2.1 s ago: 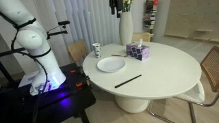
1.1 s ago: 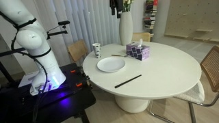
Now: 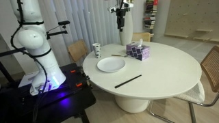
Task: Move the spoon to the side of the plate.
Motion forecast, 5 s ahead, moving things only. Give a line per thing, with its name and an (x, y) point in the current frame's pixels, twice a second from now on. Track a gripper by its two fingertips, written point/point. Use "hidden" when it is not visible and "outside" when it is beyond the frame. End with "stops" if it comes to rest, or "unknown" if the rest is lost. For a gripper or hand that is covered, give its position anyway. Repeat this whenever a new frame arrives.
gripper: (121, 31)/(119, 29) (120, 35)/(119, 33) (121, 40)/(120, 37) (120, 43)/(120, 41) (119, 46)/(119, 44) (118, 49)/(118, 46) (115, 53)/(116, 49) (114, 55)/(116, 51) (114, 55)/(117, 52) (115, 57)/(117, 53) (116, 57)/(119, 54)

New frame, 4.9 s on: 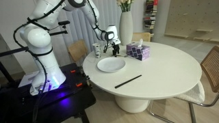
spoon with gold handle: (120, 56) (120, 56) (120, 55) (120, 53) (120, 51) (125, 45) (143, 34) (142, 38) (137, 45) (131, 51) (123, 59)
gripper: (116, 57)/(118, 54) (117, 57)/(119, 53) (118, 56)/(119, 55) (118, 55)/(119, 55) (118, 51)/(118, 51) (122, 45)/(122, 45) (140, 35)/(139, 34) (150, 35)/(148, 35) (141, 41)/(140, 41) (129, 52)/(128, 52) (121, 60)/(120, 60)

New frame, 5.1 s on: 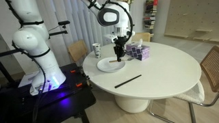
spoon with gold handle: (122, 60) (118, 65) (118, 67) (117, 67) (120, 68) (121, 70) (124, 71) (124, 72) (123, 73) (123, 74) (122, 75)
gripper: (120, 61)/(119, 61) (115, 67)/(115, 66) (113, 69)/(112, 69) (113, 69)/(113, 68) (117, 69)/(116, 69) (119, 72)/(118, 71) (121, 73)/(121, 72) (122, 74)/(121, 73) (121, 74)/(121, 73) (120, 76)/(119, 75) (120, 78)/(116, 75)

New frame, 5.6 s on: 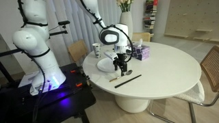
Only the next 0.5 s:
gripper: (123, 76)/(116, 71) (130, 54)/(124, 51)

